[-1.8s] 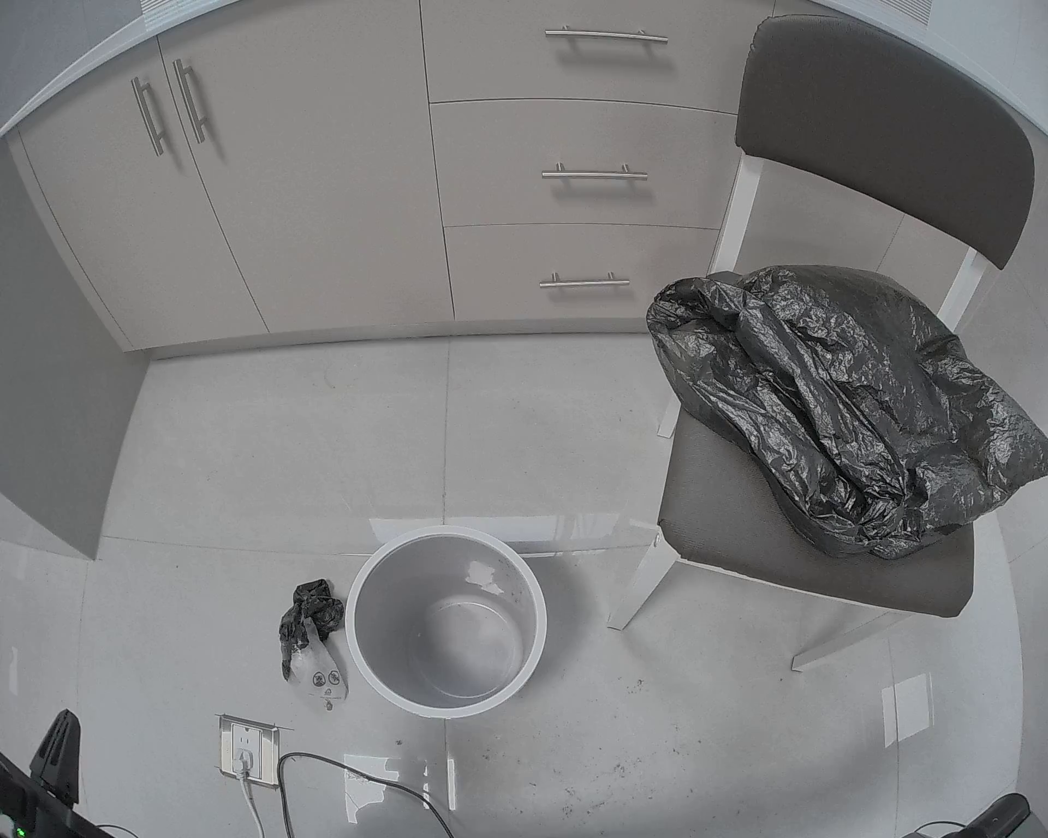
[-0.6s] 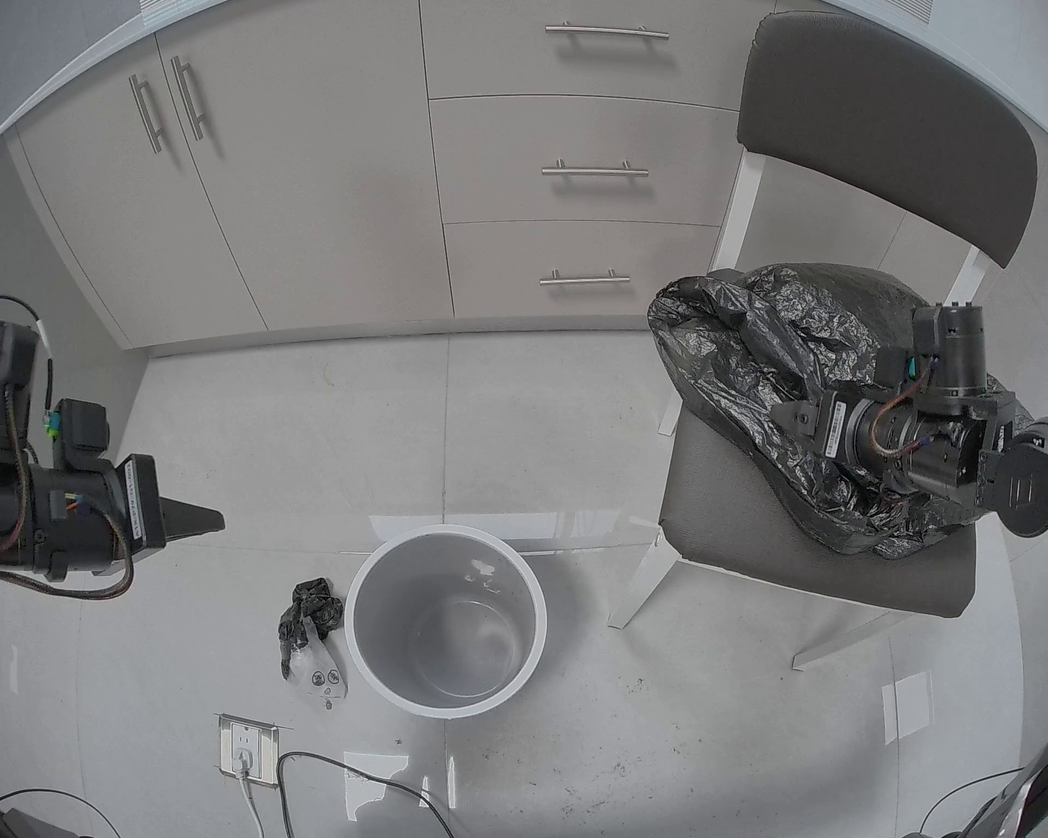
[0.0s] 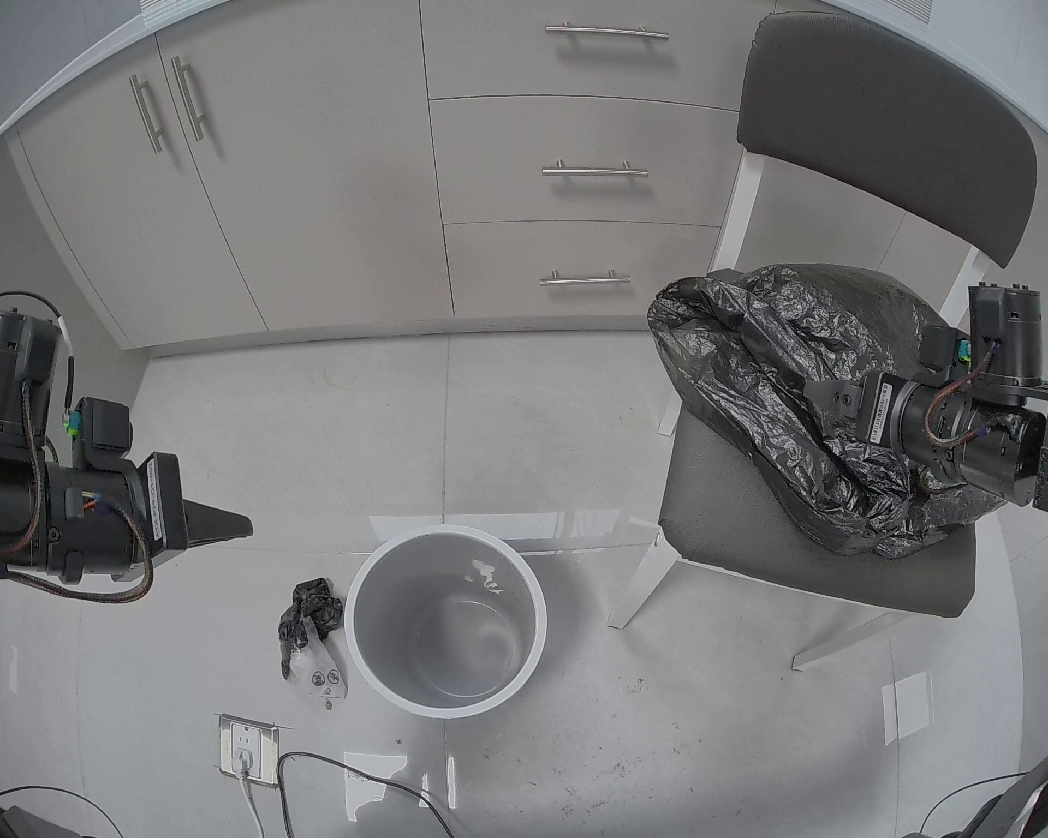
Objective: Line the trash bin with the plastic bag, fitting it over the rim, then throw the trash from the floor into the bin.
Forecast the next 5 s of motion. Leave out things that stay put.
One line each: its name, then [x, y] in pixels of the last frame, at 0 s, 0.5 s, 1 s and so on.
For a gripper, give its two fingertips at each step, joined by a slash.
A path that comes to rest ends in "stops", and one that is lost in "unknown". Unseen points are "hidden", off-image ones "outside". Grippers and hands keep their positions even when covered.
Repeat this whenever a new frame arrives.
black plastic bag: [845, 401] [845, 401] [839, 396] [827, 388] [815, 390] [811, 416] [800, 436] [789, 455] [789, 458] [800, 456] [809, 458]
robot's left gripper: [246, 529]/[249, 528] [252, 525]/[254, 523] [253, 524]/[256, 522] [255, 517]/[258, 515] [284, 451]/[286, 449] [397, 463]/[399, 461] [467, 425]/[469, 422] [466, 426]/[480, 408] [459, 440]/[512, 369] [518, 462]/[575, 391] [553, 472]/[614, 398]
robot's right gripper: [811, 385]/[885, 406] [841, 466]/[911, 478] [835, 489]/[905, 500] [829, 460]/[831, 461] [795, 346]/[796, 348] [848, 272]/[848, 276] [848, 299]/[847, 303] [855, 304]/[854, 308] [859, 305]/[858, 308] [879, 254]/[877, 259] [877, 255]/[875, 260]

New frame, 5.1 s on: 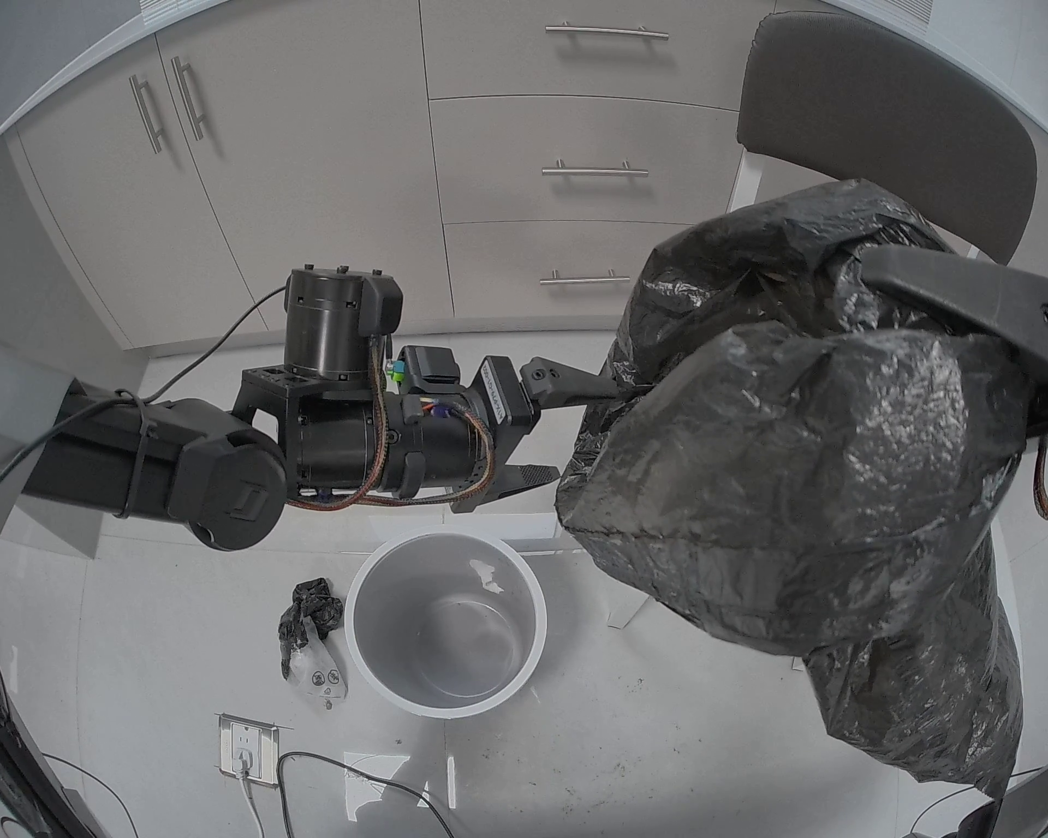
black plastic bag: [811, 458] [815, 439] [820, 434] [822, 432] [807, 440] [743, 435] [586, 393] [462, 475] [418, 614] [364, 663] [366, 615]
robot's left gripper: [557, 474]/[619, 396] [589, 486]/[658, 402] [582, 484]/[648, 404] [582, 489]/[643, 414] [608, 453]/[611, 449] [533, 400]/[536, 396] [329, 371]/[330, 364] [226, 461]/[228, 458] [220, 569]/[222, 567] [207, 600]/[209, 598] [227, 564]/[230, 562]
robot's right gripper: [877, 254]/[874, 259] [883, 209]/[881, 214] [895, 196]/[892, 201] [904, 194]/[902, 200] [902, 201]/[900, 206] [855, 241]/[854, 245] [788, 234]/[789, 238] [606, 326]/[610, 328] [453, 528]/[459, 527] [351, 609]/[357, 608] [373, 558]/[379, 558]

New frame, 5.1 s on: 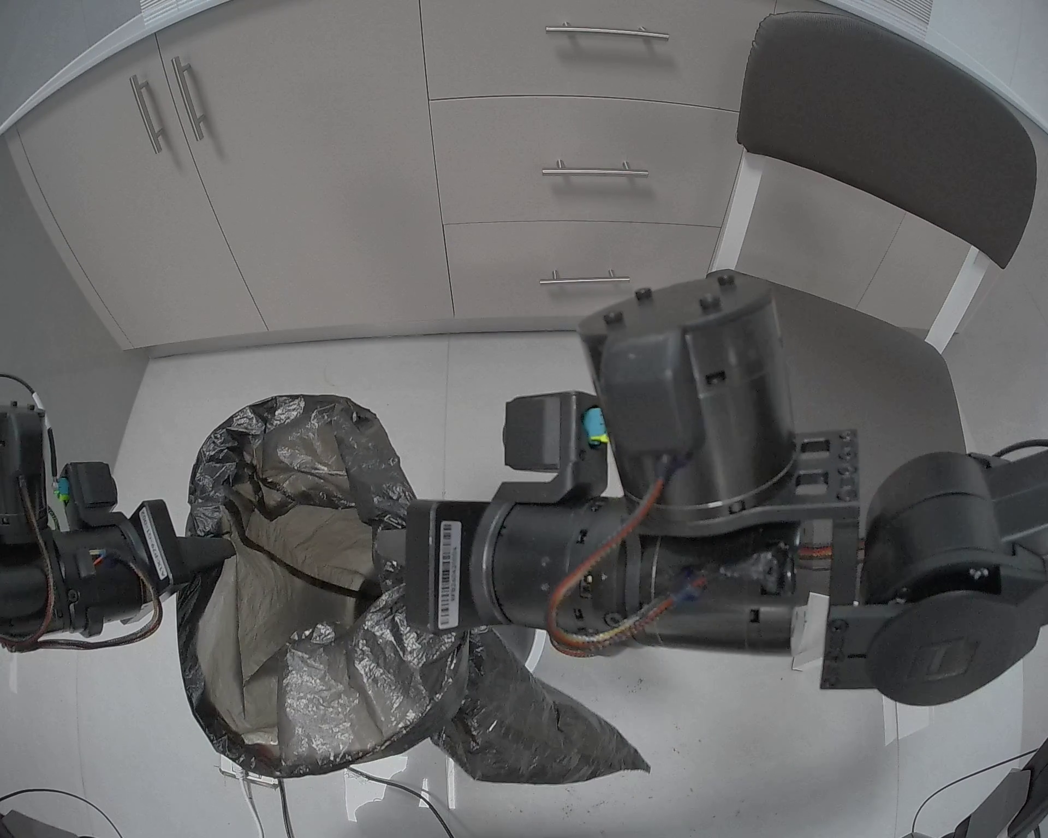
black plastic bag: [367, 606] [406, 578] [426, 573] [438, 589] [447, 598] [456, 609] [461, 618] [468, 623] stops
robot's left gripper: [229, 552]/[232, 550] [266, 528]/[269, 526] [291, 531]/[294, 530] [306, 557]/[308, 556] [320, 561]/[323, 560] [332, 572]/[334, 572] [336, 585]/[338, 584] [331, 588]/[343, 584] [306, 586]/[362, 565] [317, 575]/[383, 578] [361, 646]/[405, 709]
robot's right gripper: [379, 538]/[384, 538] [407, 512]/[412, 512] [432, 507]/[436, 507] [441, 540]/[445, 540] [452, 538]/[455, 538] [457, 551]/[461, 550] [454, 572]/[458, 572] [454, 577]/[458, 576] [452, 571]/[455, 571] [444, 560]/[447, 560] [440, 553]/[444, 553]

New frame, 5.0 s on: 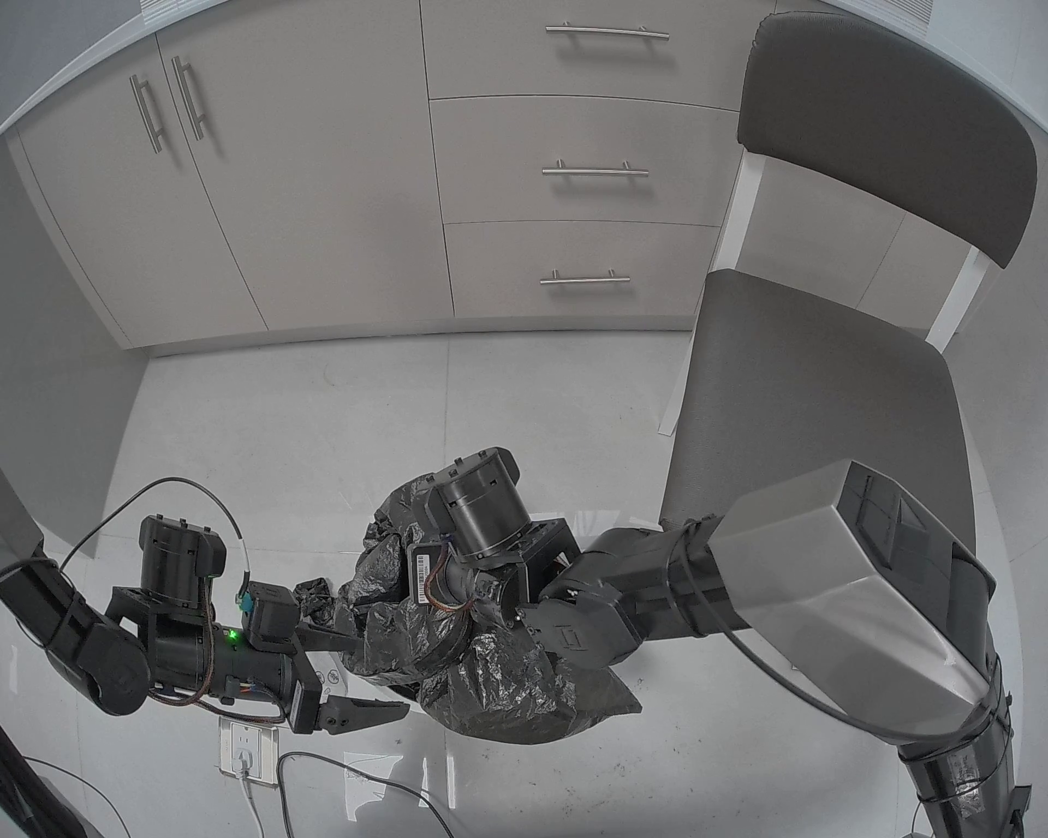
robot's left gripper: [361, 646]/[405, 709] [385, 632]/[426, 687] [405, 619]/[447, 667] [422, 624]/[463, 671] [442, 608]/[444, 609] [441, 615]/[443, 616] [439, 596]/[441, 597] [428, 595]/[430, 596] [398, 578]/[399, 578] [382, 550]/[383, 550] [380, 543]/[382, 543]
robot's right gripper: [440, 553]/[444, 553] [437, 545]/[440, 545] [425, 545]/[429, 545] [411, 537]/[415, 537] [410, 537]/[413, 537] [409, 540]/[413, 540] [421, 555]/[451, 547] [401, 527]/[497, 513] [468, 608]/[563, 585] [525, 661]/[619, 632] [548, 683]/[639, 644]

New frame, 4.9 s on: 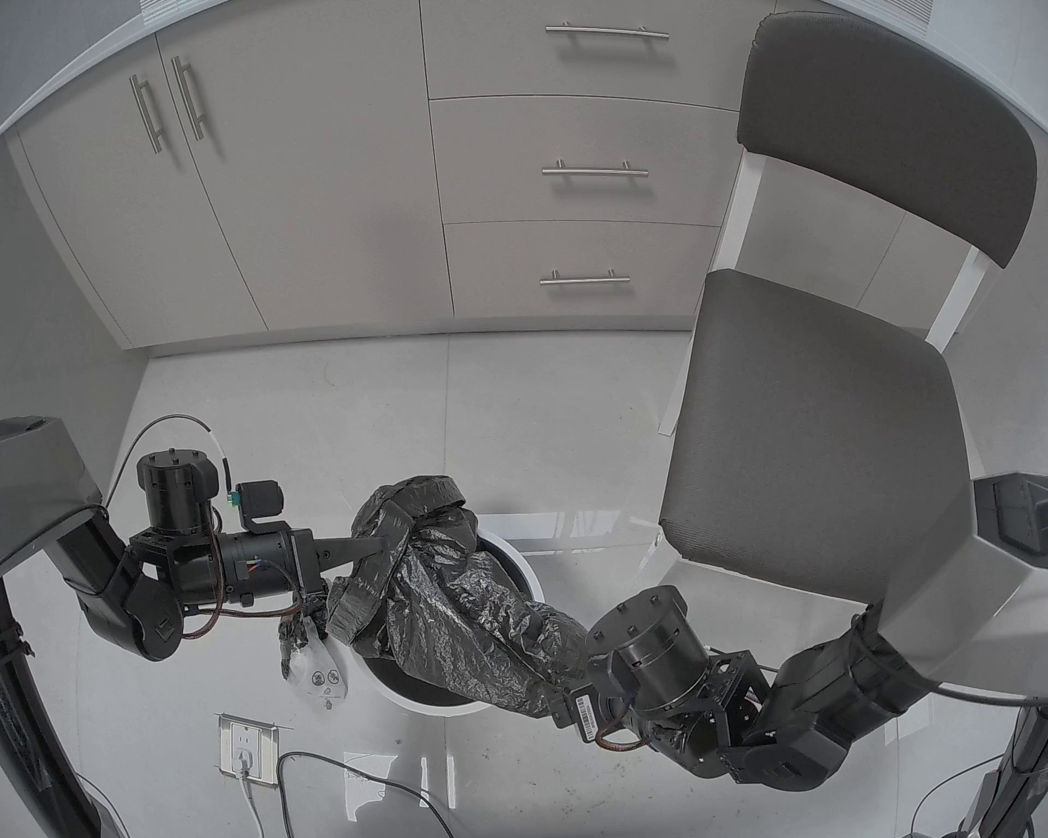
black plastic bag: [463, 606] [463, 606] [458, 603] [447, 595] [436, 587] [421, 581] [413, 583] [412, 587] [411, 588] [414, 590] [420, 592]
robot's left gripper: [380, 543]/[382, 544] [381, 544]/[383, 544] [384, 545]/[385, 545] [387, 545]/[389, 545] [389, 545]/[391, 545] [389, 545]/[390, 545] [388, 543]/[390, 543] [389, 540]/[391, 540] [389, 543]/[391, 543] [390, 540]/[391, 540] [411, 555]/[413, 555]
robot's right gripper: [548, 681]/[639, 644] [552, 714]/[640, 669] [532, 710]/[618, 667] [513, 673]/[596, 634] [541, 642]/[544, 640] [493, 627]/[497, 626] [457, 640]/[460, 639] [462, 644]/[465, 642] [437, 650]/[492, 632] [432, 644]/[514, 620] [437, 593]/[532, 574]

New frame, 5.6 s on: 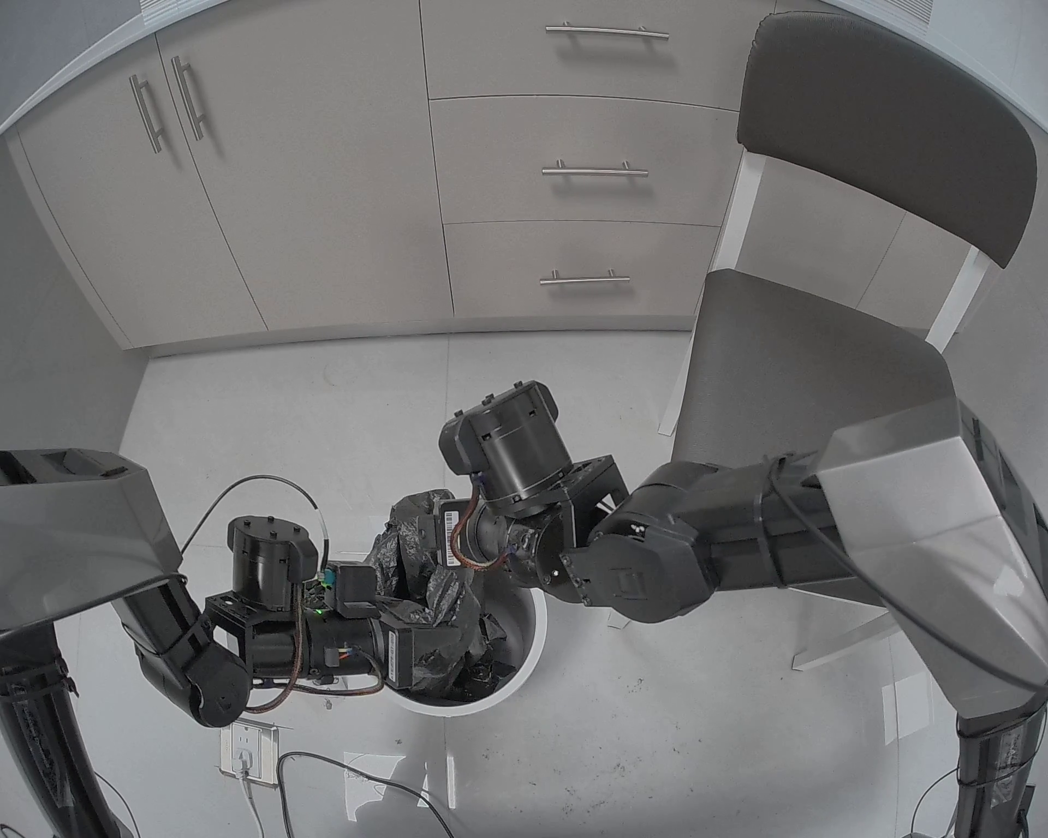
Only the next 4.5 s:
black plastic bag: [427, 594] [434, 601] [439, 606] [440, 606] [440, 611] [439, 618] stops
robot's left gripper: [455, 632]/[458, 634] [490, 665]/[492, 667] [503, 685]/[506, 687] [505, 685]/[507, 687] [508, 696]/[511, 698] [523, 710]/[525, 712] [530, 723]/[533, 725] stops
robot's right gripper: [425, 518]/[525, 510] [448, 544]/[539, 533] [470, 561]/[558, 551] [459, 592]/[548, 576] [489, 585]/[575, 572] [508, 582]/[592, 569] [509, 579]/[592, 567] [479, 591]/[567, 577] [473, 618]/[558, 602] [500, 571]/[583, 564]

